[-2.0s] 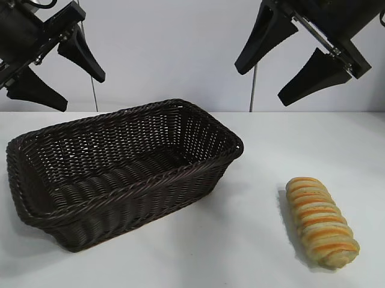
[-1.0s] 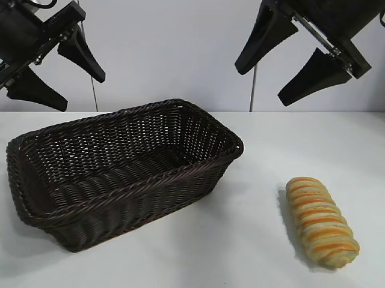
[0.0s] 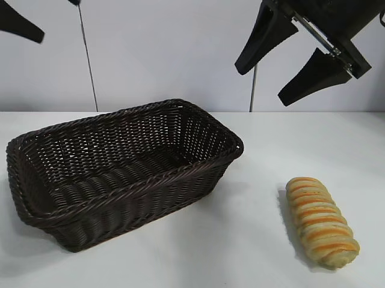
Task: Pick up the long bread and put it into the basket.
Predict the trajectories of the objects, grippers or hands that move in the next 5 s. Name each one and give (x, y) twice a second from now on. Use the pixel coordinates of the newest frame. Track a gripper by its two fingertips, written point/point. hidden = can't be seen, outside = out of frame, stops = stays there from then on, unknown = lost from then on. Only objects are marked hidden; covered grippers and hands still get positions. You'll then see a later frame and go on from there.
dark wicker basket: (123, 173) (123, 173) (123, 173) (123, 173) (123, 173) (123, 176) (124, 181) (120, 122) (123, 115) (122, 148) (122, 166)
left gripper: (42, 38)/(78, 2) outside outside outside outside (6, 168)/(32, 155) (17, 193)/(38, 187) (20, 125)/(36, 121) (32, 111)/(45, 107) (39, 139)/(51, 135) (42, 160)/(54, 157)

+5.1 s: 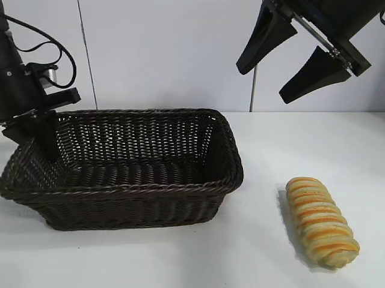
left gripper: (42, 163)/(54, 160) (7, 165)/(61, 159) outside outside outside outside outside outside outside outside outside
right gripper: (240, 70)/(283, 100) (240, 70)/(283, 100) (241, 71)/(284, 100) (244, 74)/(288, 101) (252, 82)/(296, 104) (252, 82)/(296, 104) (251, 81)/(295, 103) (253, 82)/(296, 103) (266, 88)/(308, 106) (296, 100)/(337, 114) (326, 113)/(366, 122)

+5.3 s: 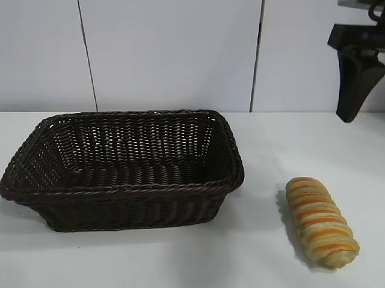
long striped bread: (322, 223) (322, 223) (322, 223) (322, 223) (323, 153) (330, 48) (216, 45) (139, 89) (140, 151) (157, 146) (167, 166)
right gripper: (345, 121)/(384, 127) (310, 176)/(362, 184) (296, 206)/(348, 213) (310, 209)/(330, 206) (308, 141)/(328, 136) (314, 37)/(334, 30) (204, 33)/(223, 27) (128, 78)/(145, 71) (122, 140)/(143, 133) (97, 108)/(149, 103) (92, 72)/(153, 71)

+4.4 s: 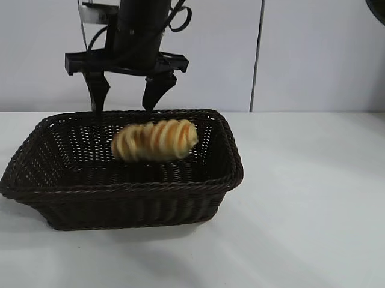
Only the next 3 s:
long striped bread: (155, 141) (167, 166) stops
right gripper: (98, 117)/(147, 111) (92, 72)/(153, 71) outside outside outside outside outside

